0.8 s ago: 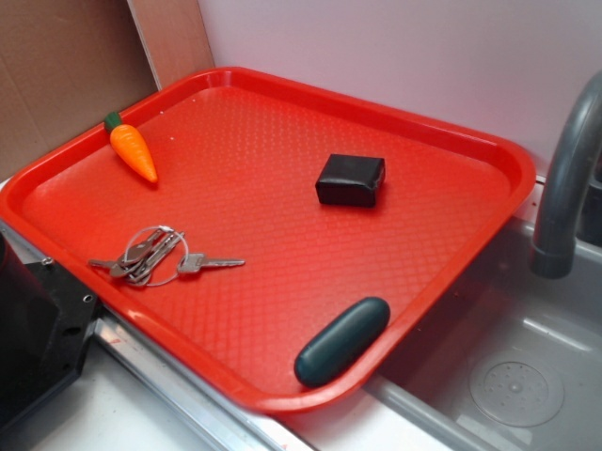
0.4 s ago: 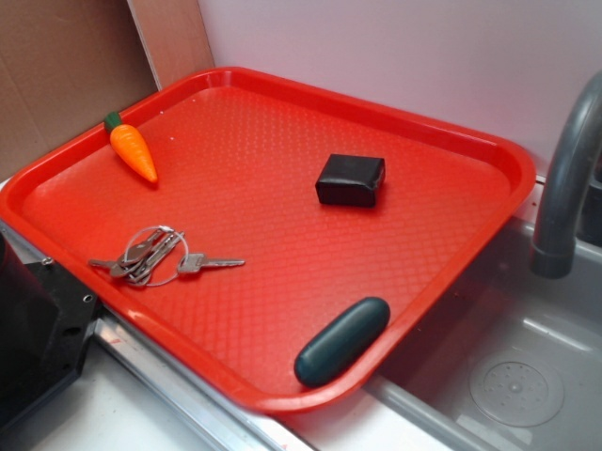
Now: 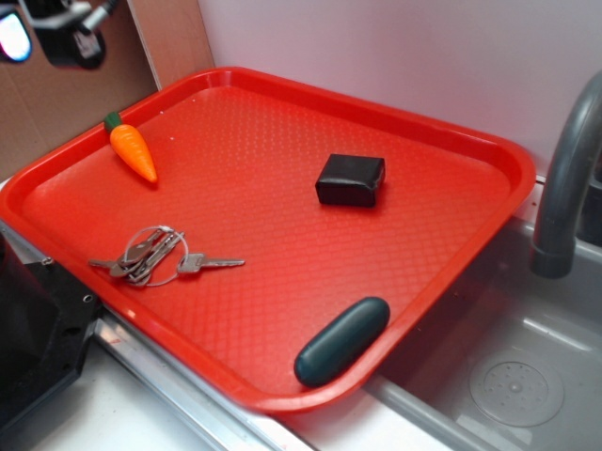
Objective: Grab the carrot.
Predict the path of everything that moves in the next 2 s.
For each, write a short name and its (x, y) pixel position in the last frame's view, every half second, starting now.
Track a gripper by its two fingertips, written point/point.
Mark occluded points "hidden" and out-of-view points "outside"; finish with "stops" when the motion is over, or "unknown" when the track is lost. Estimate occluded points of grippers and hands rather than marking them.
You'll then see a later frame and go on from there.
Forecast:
robot's right gripper: (30, 59)/(89, 63) (55, 116)/(120, 118) (97, 136)/(161, 130) (124, 160)/(184, 149) (126, 163)/(170, 155)

